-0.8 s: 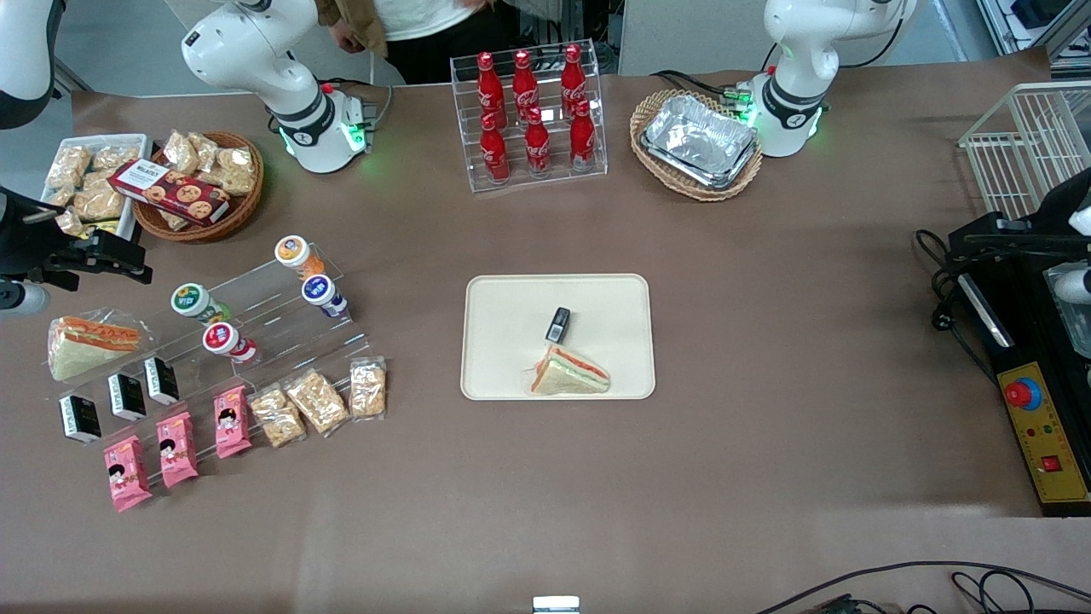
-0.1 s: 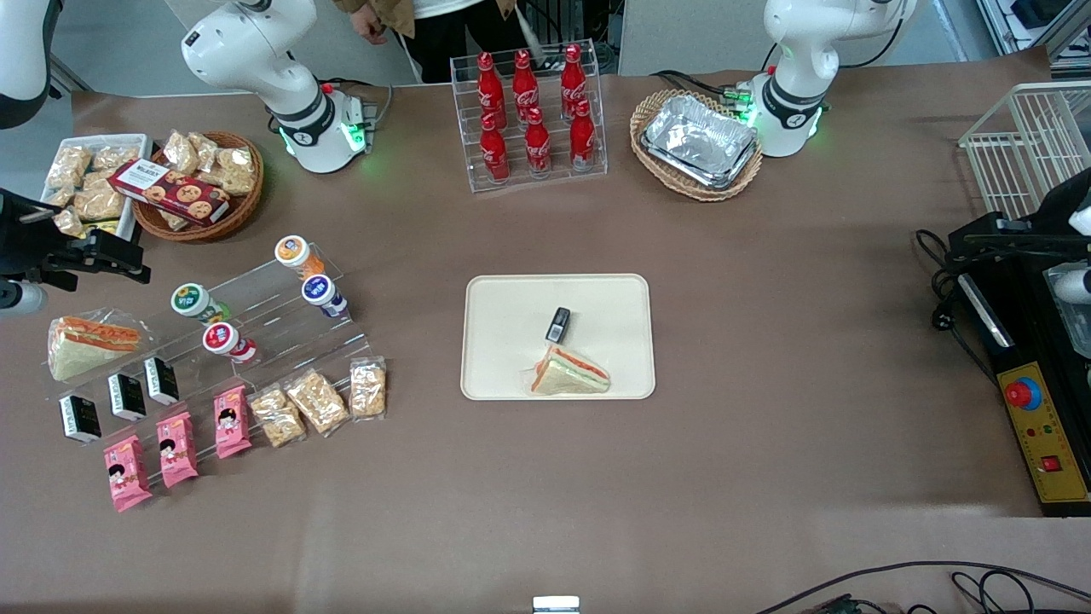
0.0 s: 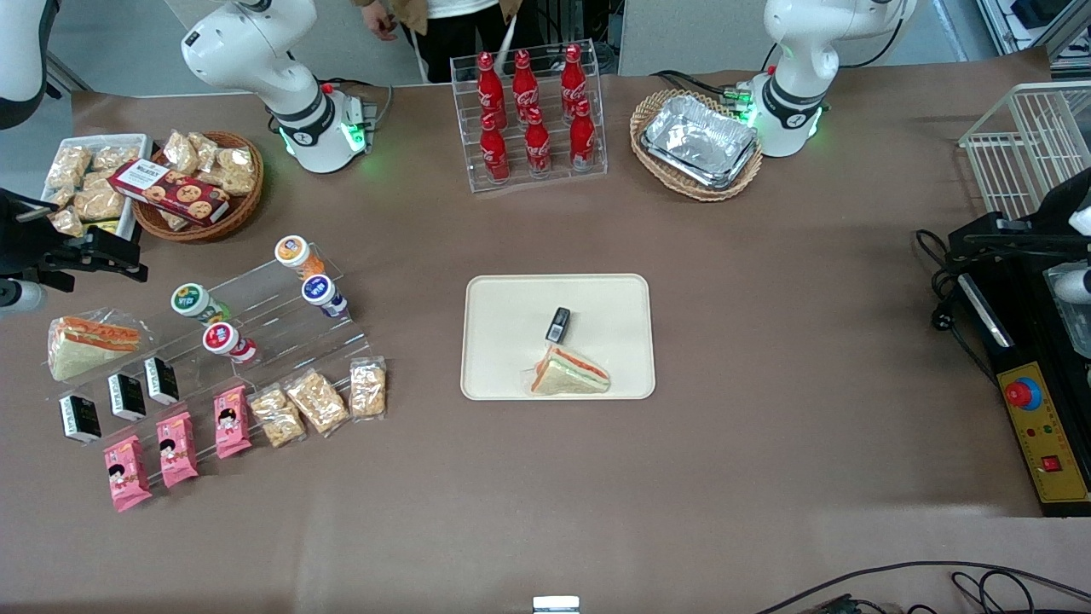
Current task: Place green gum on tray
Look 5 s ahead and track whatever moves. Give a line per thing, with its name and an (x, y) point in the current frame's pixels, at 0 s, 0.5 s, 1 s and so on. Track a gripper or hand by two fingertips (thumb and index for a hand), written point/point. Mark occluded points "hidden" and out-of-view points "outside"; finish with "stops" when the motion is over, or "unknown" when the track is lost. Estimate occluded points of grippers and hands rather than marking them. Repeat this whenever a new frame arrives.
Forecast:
green gum bottle: (199, 305) (199, 305) (199, 305) (199, 305) (197, 306) (192, 307) (187, 308) (151, 283) (222, 257) (331, 255) (402, 271)
bystander's hand: (390, 26)/(387, 38) (431, 12)/(428, 22) (453, 4)/(450, 13) outside outside outside outside outside outside outside outside
gripper: (80, 285)/(146, 275) (91, 288)/(152, 276) (106, 293)/(163, 281) (149, 304)/(200, 290) (161, 307)/(211, 294) (175, 307)/(219, 296) (174, 309)/(205, 301) (117, 285)/(155, 274) (173, 249)/(212, 240) (341, 233)/(378, 231) (433, 267)/(466, 267)

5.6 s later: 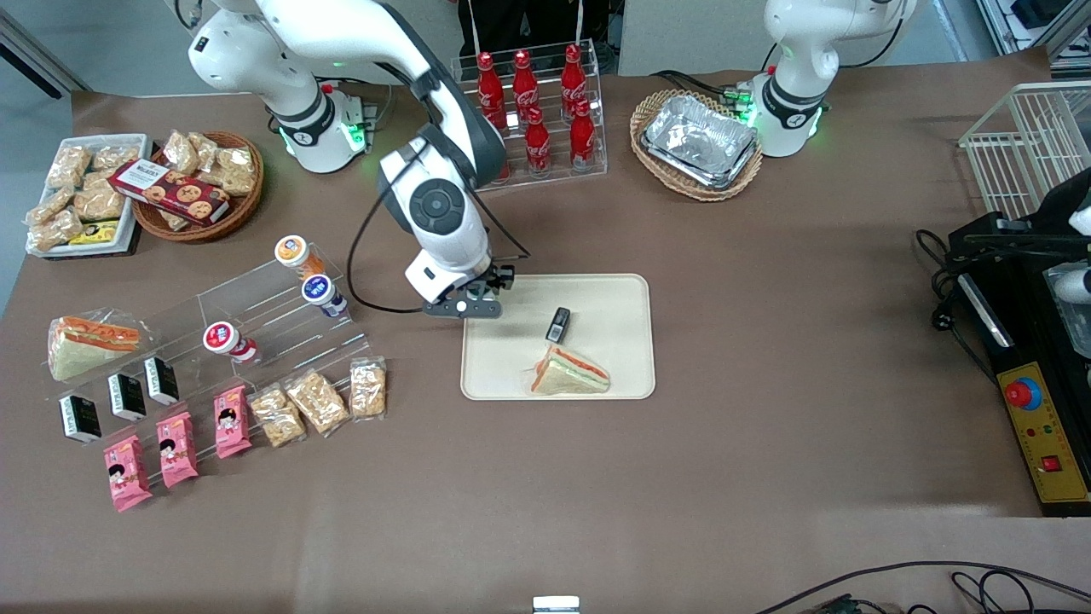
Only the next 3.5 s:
gripper: (470, 289)/(499, 289) (489, 294)/(516, 295) (484, 294)/(524, 295) (410, 300)/(459, 297) (305, 282)/(361, 275) (167, 277)/(227, 263) (85, 278)/(149, 263) (79, 275)/(144, 260)

